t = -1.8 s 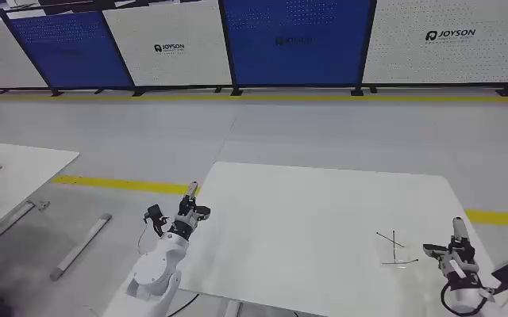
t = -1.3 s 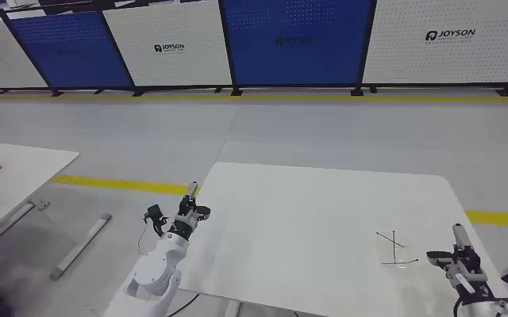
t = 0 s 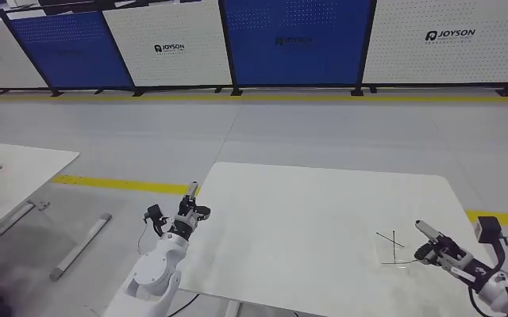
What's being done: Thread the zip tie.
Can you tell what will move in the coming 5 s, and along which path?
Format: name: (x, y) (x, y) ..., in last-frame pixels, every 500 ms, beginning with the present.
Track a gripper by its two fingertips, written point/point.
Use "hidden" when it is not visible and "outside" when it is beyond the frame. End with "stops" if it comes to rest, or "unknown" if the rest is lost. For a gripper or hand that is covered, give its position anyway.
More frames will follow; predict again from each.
robot's right gripper: (418, 223)/(418, 250) (418, 224)/(420, 251) (408, 236)/(423, 257) (408, 236)/(423, 257) (396, 247)/(420, 258) (395, 249)/(418, 260) (406, 248)/(435, 269) (406, 248)/(435, 269) (402, 240)/(435, 267) (401, 242)/(435, 268) (404, 249)/(431, 269)

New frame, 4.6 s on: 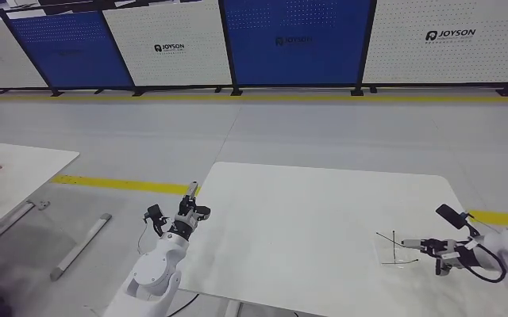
black zip tie: (400, 262) (400, 262) (399, 262) (399, 262) (401, 259) (406, 253) (404, 250) (392, 247) (384, 244) (370, 234) (357, 228)
robot's right gripper: (403, 242)/(437, 269) (404, 249)/(431, 269) (405, 254)/(424, 267) (411, 259)/(417, 263) (416, 259)/(416, 259) (424, 252)/(424, 252) (424, 254)/(425, 254) (404, 246)/(404, 246) (402, 246)/(402, 246) (392, 232)/(392, 232) (374, 228)/(374, 228)

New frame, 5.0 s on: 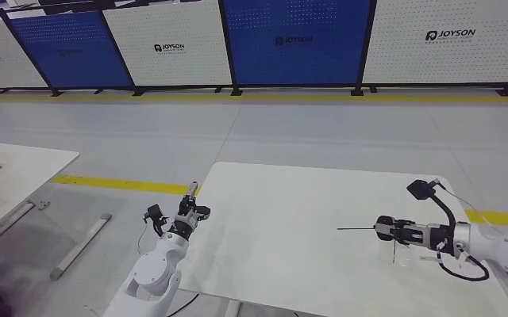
black zip tie: (357, 228) (356, 219) (350, 213) (342, 210) (334, 207) (323, 204) (311, 202) (310, 203) (300, 204) stops
robot's right gripper: (374, 228)/(374, 228) (373, 218)/(373, 218) (367, 212)/(367, 212) (364, 210)/(364, 210) (347, 198)/(348, 198) (344, 202)/(345, 202) (323, 197)/(324, 197) (322, 198)/(322, 198) (310, 200)/(310, 199) (310, 200)/(310, 199) (305, 197)/(305, 196)

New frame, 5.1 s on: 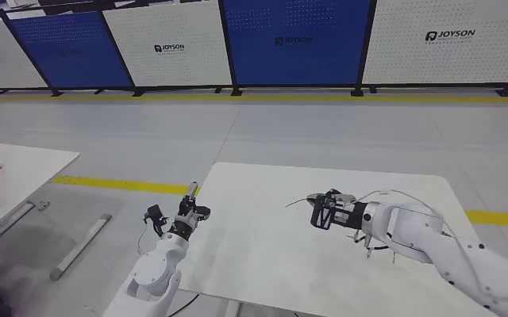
black zip tie: (298, 201) (298, 202) (298, 201) (300, 199) (302, 197) (300, 198) (296, 201) (291, 205) (283, 210) stops
robot's left gripper: (204, 207)/(194, 180) (204, 207)/(194, 180) (204, 207)/(194, 180) (204, 207)/(194, 180) (204, 207)/(194, 180) (231, 214)/(227, 186) (240, 221)/(232, 188) (253, 231)/(244, 194) (268, 229)/(254, 189) (274, 230)/(260, 189) (282, 230)/(266, 188)
robot's right gripper: (307, 198)/(307, 198) (308, 199)/(308, 198) (307, 199)/(307, 198) (305, 200)/(305, 199) (316, 194)/(316, 193) (316, 194)/(316, 193) (312, 197)/(312, 197) (303, 201)/(303, 201) (291, 208)/(291, 208) stops

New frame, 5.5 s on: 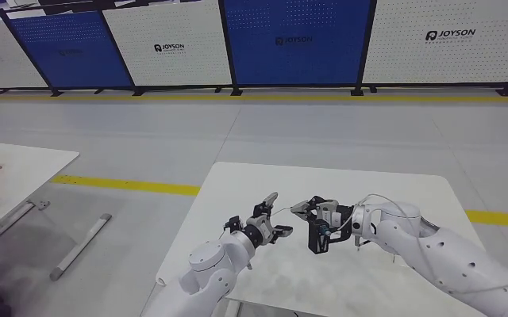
black zip tie: (280, 210) (279, 210) (279, 209) (278, 210) (277, 210) (275, 211) (276, 214) (276, 217) (273, 215) (279, 220) (281, 221)
robot's left gripper: (288, 228)/(273, 189) (286, 216)/(278, 195) (283, 206)/(283, 205) (284, 207)/(283, 207) (278, 205)/(278, 205) (278, 207)/(278, 207) (276, 208)/(276, 207) (279, 215)/(280, 215) (276, 211)/(277, 211) (284, 218)/(284, 218) (284, 218)/(284, 217)
robot's right gripper: (290, 208)/(290, 207) (290, 208)/(290, 207) (290, 208)/(290, 207) (290, 209)/(290, 206) (308, 229)/(326, 183) (307, 230)/(328, 184) (298, 233)/(321, 197) (292, 234)/(313, 208) (296, 227)/(313, 214) (307, 220)/(315, 225) (307, 220)/(315, 225)

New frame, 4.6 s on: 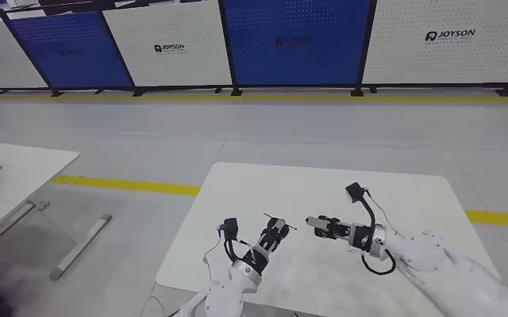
black zip tie: (280, 221) (281, 221) (283, 221) (285, 221) (285, 220) (287, 220) (287, 220) (289, 222) (292, 224) stops
robot's left gripper: (284, 218)/(284, 217) (285, 218)/(285, 218) (285, 218)/(286, 218) (288, 218)/(288, 218) (288, 217)/(289, 216) (292, 218)/(292, 218) (291, 217)/(291, 217) (292, 218)/(292, 218) (291, 219)/(293, 216) (290, 235)/(299, 214) (295, 222)/(297, 217)
robot's right gripper: (307, 220)/(315, 225) (307, 220)/(314, 226) (314, 215)/(319, 229) (309, 226)/(313, 238) (306, 224)/(310, 235) (305, 222)/(309, 236) (301, 226)/(304, 234) (301, 230)/(301, 231) (301, 231)/(301, 231) (304, 233)/(304, 234) (306, 234)/(306, 234)

